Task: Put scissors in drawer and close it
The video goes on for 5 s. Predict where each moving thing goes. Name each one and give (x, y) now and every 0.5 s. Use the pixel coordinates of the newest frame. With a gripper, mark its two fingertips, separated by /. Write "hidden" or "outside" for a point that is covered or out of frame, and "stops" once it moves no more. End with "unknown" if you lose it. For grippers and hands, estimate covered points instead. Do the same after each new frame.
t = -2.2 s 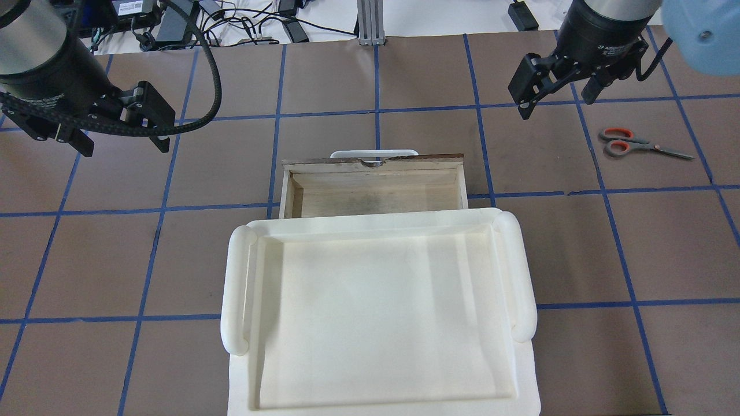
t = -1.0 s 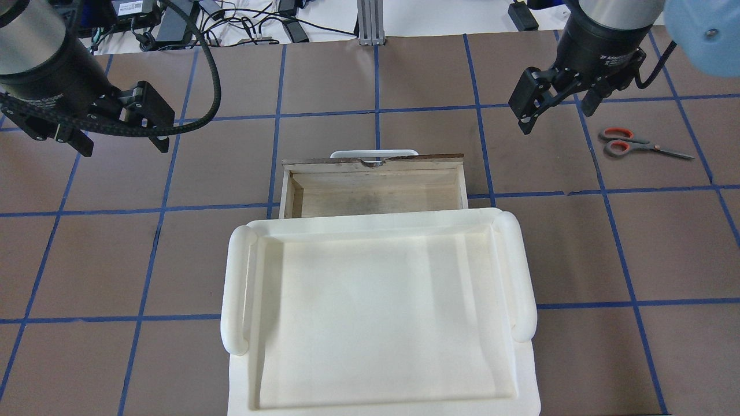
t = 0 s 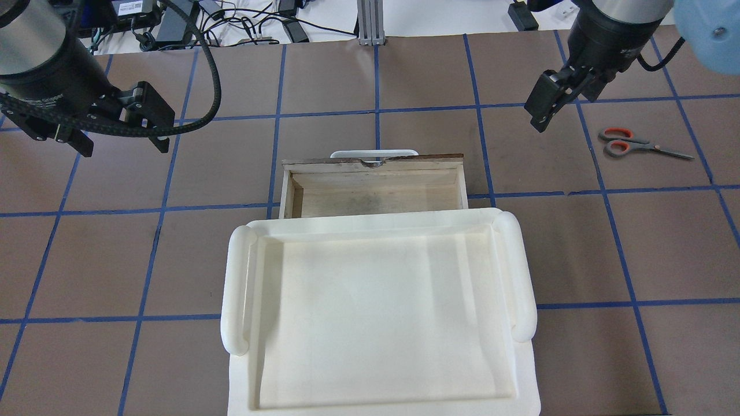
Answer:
robot's right gripper: (538, 126)/(586, 99) (572, 124)/(608, 89) (630, 114)/(647, 76) (655, 116)/(662, 79) (657, 125)/(660, 89) (653, 138)/(653, 105) (648, 149)/(648, 117) (643, 154)/(643, 125) (646, 155)/(646, 128) (651, 152)/(651, 136) (657, 145)/(657, 135)

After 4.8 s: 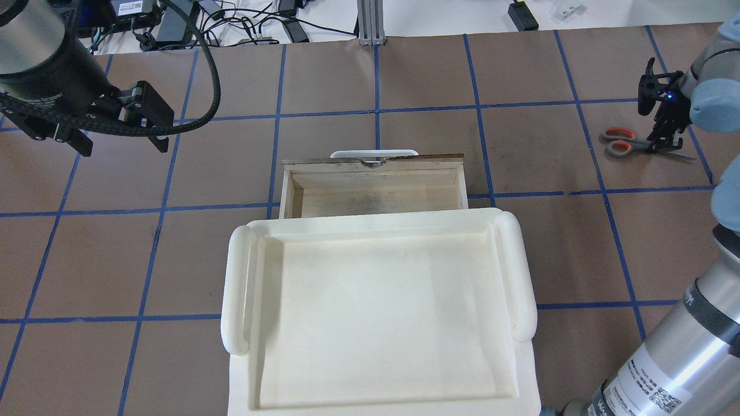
scissors with orange and grey handles: (642, 144) (651, 123) (622, 97) (537, 97) (450, 129) (422, 151) (400, 173) (378, 195) (374, 201) stops
robot's right gripper: (654, 149)/(654, 140) (663, 131)/(663, 121) (639, 98)/(637, 87) (550, 103)/(550, 91) (460, 137)/(462, 124) (413, 169)/(416, 156) (386, 193)/(389, 180) (386, 202)/(387, 190) (386, 207)/(387, 194) (380, 205)/(392, 161) (394, 160)/(438, 132)

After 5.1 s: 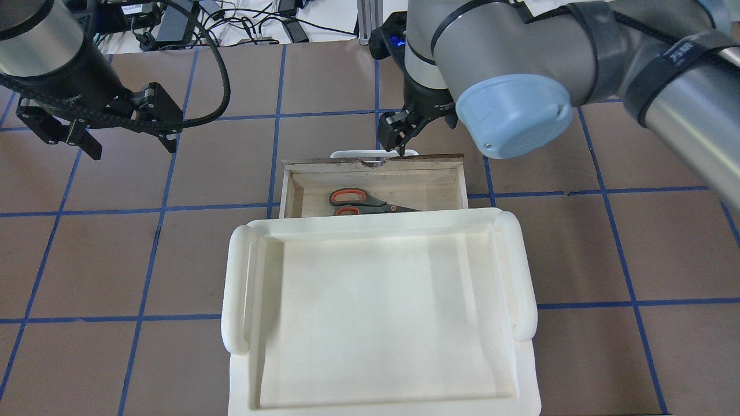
scissors with orange and grey handles: (372, 207) (372, 207) (372, 207) (372, 207) (372, 207) (372, 207) (372, 207) (372, 207) (371, 212) (368, 223) hidden
wooden drawer with white handle: (373, 192) (373, 192) (373, 192) (373, 192) (373, 192) (373, 192) (373, 192) (373, 192) (373, 198) (373, 209) (372, 224)
robot's left gripper: (101, 154)/(170, 148) (154, 155)/(219, 146) (238, 130)/(294, 124) (297, 121)/(348, 115) (330, 125)/(375, 122) (346, 135)/(388, 133) (350, 151)/(391, 151) (351, 156)/(393, 155) (351, 161)/(394, 160) (349, 168)/(394, 168) (345, 181)/(391, 181)
robot's right gripper: (401, 153)/(447, 127) (505, 114)/(562, 105) (542, 116)/(602, 111) (527, 124)/(588, 118) (520, 129)/(580, 120) stops

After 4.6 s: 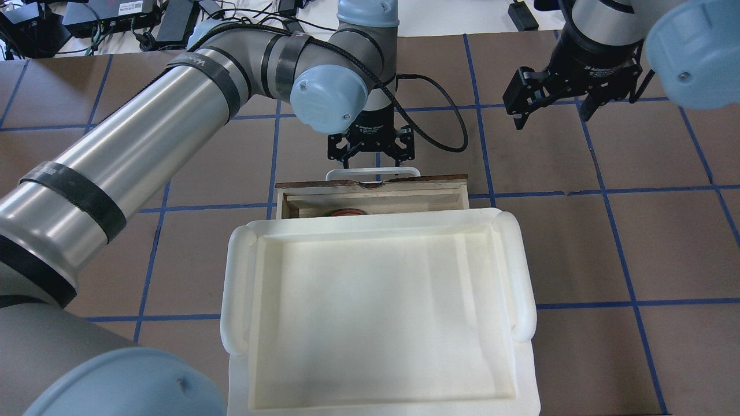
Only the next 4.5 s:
wooden drawer with white handle: (372, 213) (372, 229) (372, 245) hidden hidden hidden hidden hidden hidden hidden
robot's left gripper: (348, 171)/(394, 171) (343, 185)/(390, 186) (339, 199)/(386, 200) (338, 210)/(385, 212) (335, 216)/(383, 218) (334, 213)/(383, 214) (326, 165)/(380, 166) (274, 173)/(339, 174) (184, 156)/(252, 154) (158, 120)/(223, 115)

